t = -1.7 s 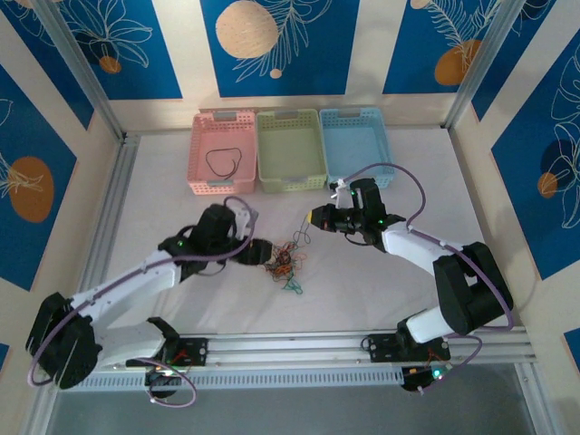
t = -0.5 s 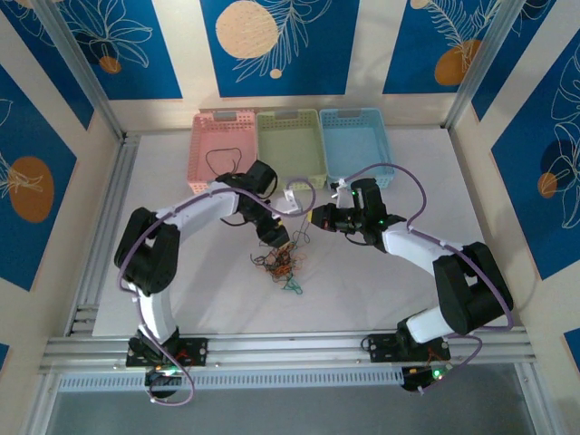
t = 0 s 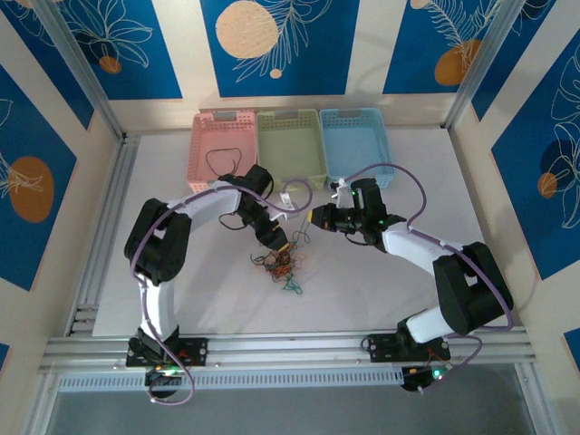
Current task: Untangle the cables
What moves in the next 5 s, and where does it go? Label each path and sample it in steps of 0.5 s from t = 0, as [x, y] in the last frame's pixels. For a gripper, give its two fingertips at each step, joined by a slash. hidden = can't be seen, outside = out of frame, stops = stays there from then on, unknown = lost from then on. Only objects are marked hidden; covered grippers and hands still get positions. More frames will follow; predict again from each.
black cable: [292, 247] [291, 245] [289, 235] [319, 229] [343, 235] [343, 234] [327, 190] [311, 158] [299, 154] [288, 149] [242, 144]
orange cable: [286, 264] [286, 262] [284, 247] [284, 216] hidden [294, 212] [264, 227] [244, 237] stops
orange cable: [282, 262] [282, 260] [279, 243] [251, 204] hidden [245, 210] [234, 228] [227, 239] stops
black cable: [275, 262] [275, 261] [273, 246] [271, 211] [108, 222] [210, 215] [255, 229] [237, 242] stops
green cable: [286, 272] [288, 270] [286, 254] [278, 220] [112, 225] [213, 218] [259, 228] [242, 237] stops
robot's left gripper: [281, 237]/[286, 247] [283, 242]/[284, 243] [279, 227]/[279, 228] [200, 162]/[201, 162] [143, 169]/[144, 170] [179, 176]/[179, 176] [206, 217]/[206, 217] [212, 224]/[213, 225] [212, 225]/[213, 226] [212, 225]/[213, 225] [192, 219]/[192, 219]
robot's right gripper: [309, 216]/[309, 216] [309, 216]/[309, 216] [310, 217]/[310, 217] [339, 216]/[339, 216] [377, 224]/[377, 224] [370, 225]/[370, 225] [339, 157]/[339, 157] [308, 82]/[308, 82] [291, 98]/[292, 98] [287, 111]/[288, 111] [247, 77]/[247, 77]

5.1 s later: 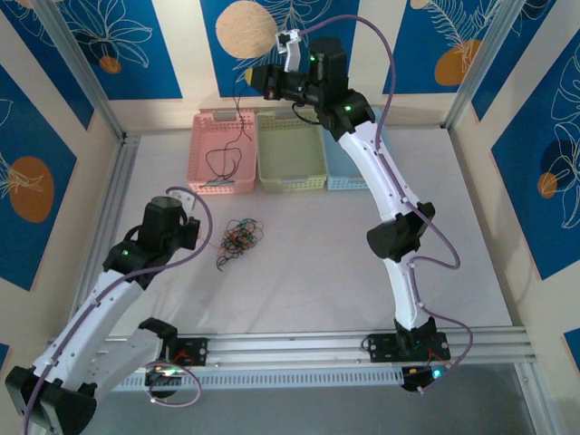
black cable: [233, 143] [256, 129] [220, 145] [222, 136] [223, 127] [230, 125] [237, 125] [242, 127] [236, 136] [239, 153] [238, 161]
robot's right gripper: [246, 75]/[246, 75] [236, 84]/[236, 84] [226, 89]/[226, 89] [232, 134]/[232, 134] [223, 85]/[223, 85] [229, 63]/[229, 63] [232, 99]/[232, 99] [234, 39]/[234, 39] [232, 57]/[232, 57] [230, 114]/[230, 114] [228, 135]/[233, 136]

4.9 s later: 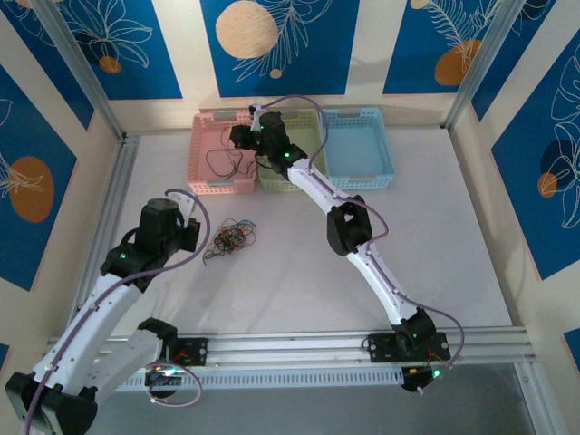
black cable: [239, 160] [233, 165] [231, 167] [231, 167] stops
robot's left gripper: [188, 219]/[189, 219] [188, 219]/[189, 219] [189, 219]/[190, 219] [188, 219]/[189, 219] [189, 219]/[189, 220] [190, 220]/[190, 220] [190, 220]/[190, 220] [191, 220]/[192, 220] [202, 220]/[203, 220] [211, 219]/[212, 219] [204, 218]/[205, 218]
robot's right gripper: [230, 130]/[230, 130] [224, 143]/[239, 141] [245, 142]/[261, 141] [259, 162]/[271, 165] [256, 164]/[260, 165] [255, 163]/[255, 163] [234, 167]/[240, 167] [230, 160]/[243, 159] [255, 176]/[265, 174] [251, 230]/[264, 230] [246, 222]/[259, 222]

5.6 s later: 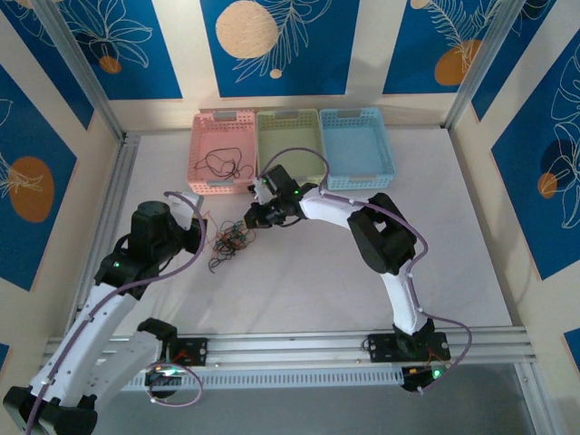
orange cable: [238, 237] [286, 222] [324, 219] [352, 222] [338, 229] [324, 237] [311, 244] [315, 242] [317, 240] [320, 237] [345, 221]
orange cable: [220, 236] [236, 231] [230, 235] [222, 234] [219, 240] [216, 247] [213, 253] [213, 253] [213, 253] [216, 244] [220, 221]
black cable: [229, 243] [268, 227] [260, 231] [255, 228] [248, 235] [241, 242] [235, 248] [235, 248] [235, 248] [242, 237] [258, 210]
green cable: [234, 238] [273, 231] [266, 234] [262, 232] [255, 239] [248, 245] [241, 252] [241, 252] [241, 252] [248, 240] [264, 215]
robot's left gripper: [203, 218]/[204, 218] [183, 216]/[184, 216] [171, 215]/[172, 215] [149, 214]/[150, 214] [128, 217]/[129, 217] [163, 216]/[164, 216] [165, 216]/[166, 216] [166, 216]/[167, 216] [166, 216]/[167, 216] [165, 216]/[166, 216] [154, 216]/[155, 216]
robot's right gripper: [245, 225]/[246, 225] [303, 208]/[303, 208] [370, 206]/[370, 206] [416, 214]/[416, 214] [415, 214]/[415, 214] [374, 220]/[386, 227] [304, 228]/[317, 224] [272, 246]/[280, 236] [274, 254]/[279, 244] [281, 249]/[281, 249] [366, 183]/[366, 183]

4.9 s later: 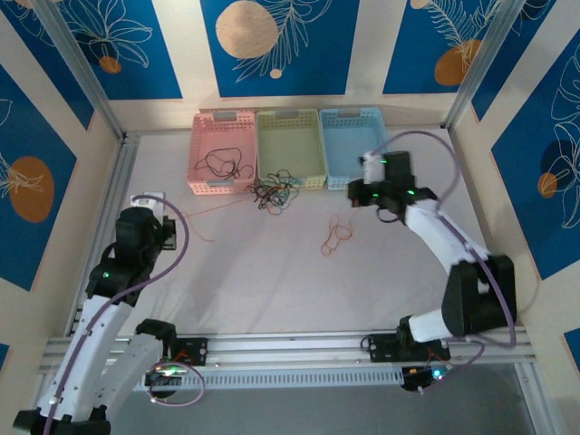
orange cable: [331, 226] [386, 204] [342, 188] [314, 148] [302, 116] [294, 116] [295, 134] [301, 155] [296, 137] [348, 96] [355, 118]
orange cable: [229, 208] [187, 267] [183, 269] stops
black cable: [273, 190] [205, 277] [197, 284] [191, 287] stops
green cable: [278, 193] [217, 288] [209, 293] [204, 295] stops
robot's left gripper: [159, 217]/[160, 217] [147, 216]/[148, 216] [158, 216]/[159, 216] [161, 216]/[162, 216] [163, 216]/[163, 216] stops
robot's right gripper: [345, 190]/[345, 190] [393, 183]/[394, 183] [355, 149]/[355, 149] [317, 98]/[317, 98] [304, 57]/[304, 57] [293, 57]/[293, 57] [291, 85]/[291, 86] [293, 133]/[293, 133] [293, 105]/[293, 105] [357, 14]/[357, 14] [362, 71]/[362, 71]

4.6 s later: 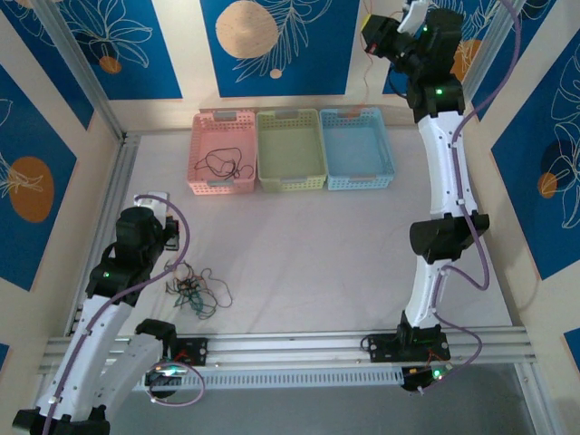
orange cable: [362, 86] [353, 126] [347, 152] stops
orange cable: [180, 270] [180, 270] [183, 264] [211, 245] [254, 228] [265, 230] [262, 239] [260, 242] [270, 239] [285, 234] [301, 229]
black cable: [191, 287] [191, 287] [191, 287] [212, 275] [269, 245] [305, 231] [303, 238] [302, 240] [309, 241] [323, 243] [337, 245]
green cable: [204, 295] [204, 295] [204, 295] [217, 288] [265, 255] [307, 225] [305, 228] [303, 230] [301, 243] [297, 265] [293, 287]
robot's left gripper: [165, 217]/[166, 217] [166, 217]/[167, 217] [168, 217]/[169, 217] [213, 216]/[213, 216] [239, 180]/[239, 180] [226, 222]/[227, 222] [217, 229]/[218, 229] [216, 228]/[216, 228] [208, 225]/[209, 225] [148, 208]/[149, 208] [89, 207]/[90, 207]
robot's right gripper: [364, 19]/[364, 19] [363, 81]/[363, 81] [340, 109]/[354, 117] [315, 183]/[327, 183] [289, 234]/[298, 232] [296, 236]/[308, 237] [311, 230]/[325, 233] [305, 259]/[317, 259] [312, 258]/[312, 258] [359, 235]/[359, 235] [396, 242]/[396, 242]

